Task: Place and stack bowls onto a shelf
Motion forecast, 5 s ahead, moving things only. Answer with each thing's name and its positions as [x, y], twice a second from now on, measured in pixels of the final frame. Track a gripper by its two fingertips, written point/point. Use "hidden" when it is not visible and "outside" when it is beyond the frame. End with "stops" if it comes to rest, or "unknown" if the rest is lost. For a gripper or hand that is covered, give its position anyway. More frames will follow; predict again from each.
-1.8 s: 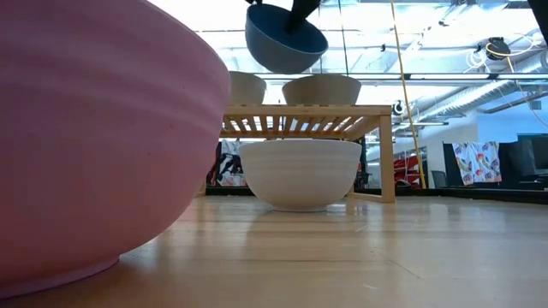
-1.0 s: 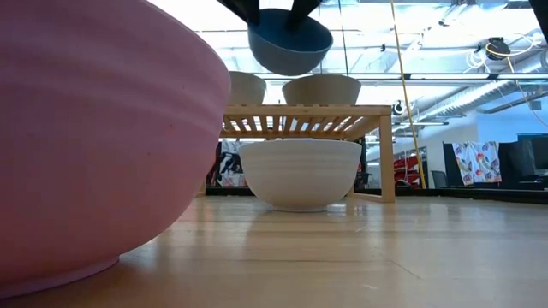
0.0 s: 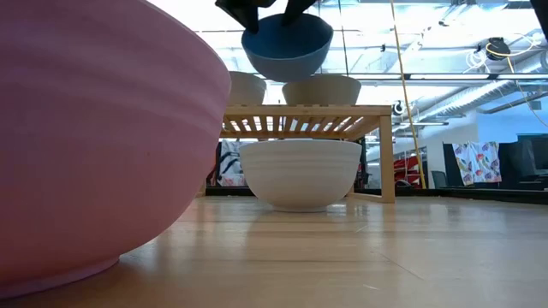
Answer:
blue ribbed bowl: [287, 48] [286, 45] [284, 41] [278, 37] [248, 31] [219, 25] [214, 51] [223, 81] [230, 84] stops
robot's left gripper: [258, 29]/[259, 29] [258, 27]/[259, 27] [255, 17]/[256, 17] [256, 18]/[257, 18] outside outside [197, 42]/[198, 42] [208, 69]/[208, 69] [217, 65]/[221, 64] [214, 39]/[218, 37] [226, 36]/[226, 36]
robot's right gripper: [286, 25]/[286, 24] [282, 20]/[282, 16] outside outside outside outside stops

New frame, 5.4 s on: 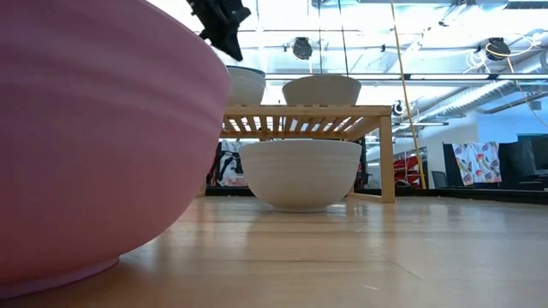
white ribbed bowl: [300, 175] [300, 175] [300, 175] [300, 175] [300, 175] [300, 175] [300, 175] [300, 175] [301, 150] [303, 108] [288, 88]
robot's left gripper: [241, 58]/[241, 58] [245, 81]/[245, 81] [234, 45]/[234, 45] outside outside outside stops
robot's right gripper: outside outside outside outside [388, 13]/[369, 19] [365, 68]/[348, 70] [366, 114]/[352, 115] [360, 129]/[346, 128] [359, 176]/[345, 174] [330, 112]/[330, 112] outside

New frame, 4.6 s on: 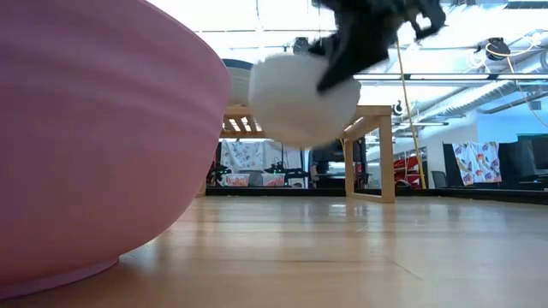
white ribbed bowl: [304, 100] [283, 85] [263, 70] [242, 55] [239, 63] [236, 65] [234, 65] [232, 67] [231, 74] stops
robot's right gripper: [322, 84]/[322, 84] outside outside [241, 49]/[241, 49] [241, 59]/[240, 59] [230, 47]/[230, 44] [224, 19]/[224, 17] [220, 36]/[220, 36] outside outside outside

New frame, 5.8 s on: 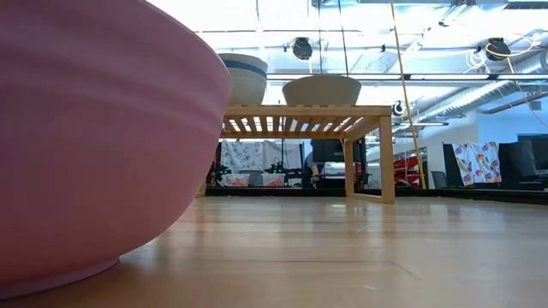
pink ribbed bowl: [86, 141] [86, 141] [86, 141] [87, 141] [95, 129] [138, 65] [211, 0] [211, 1] [214, 33] [221, 56] [227, 66]
robot's left gripper: outside [136, 13]/outside [103, 76]/[98, 60] [100, 128]/[93, 114] [105, 157]/[103, 148] [151, 95]/[152, 94] outside outside [201, 39]/[201, 39] [213, 66]/[213, 66] [216, 65]/[218, 64]

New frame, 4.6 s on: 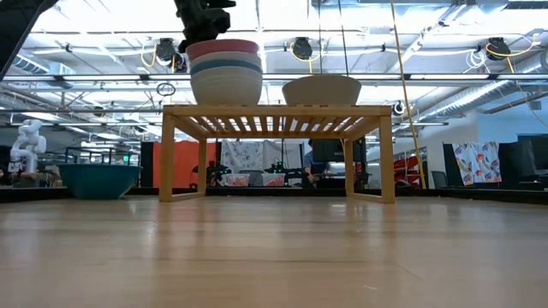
pink ribbed bowl: [223, 61] [228, 67] stops
robot's left gripper: [214, 66]/[214, 65] [216, 65]/[218, 64] [211, 44]/[213, 42] [187, 10]/[188, 7] outside outside outside outside outside outside outside
robot's right gripper: outside outside outside outside outside outside [517, 1]/[517, 1] outside outside outside outside

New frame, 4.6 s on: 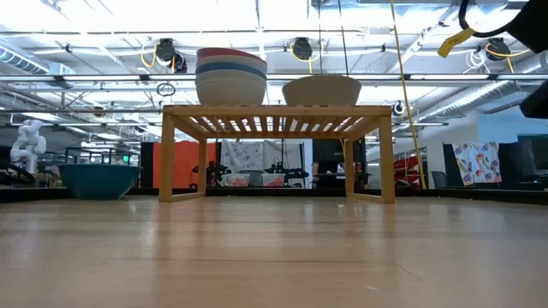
light blue smooth bowl: hidden hidden hidden hidden [421, 3] [361, 10] [331, 42] [331, 68] [331, 81] [330, 86] [330, 86]
robot's right gripper: outside outside outside outside [413, 5]/[413, 5] [354, 12]/[354, 12] [332, 47]/[332, 47] [334, 69]/[334, 69] [328, 70]/[328, 71] [319, 43]/[318, 44] [297, 59]/[297, 59]

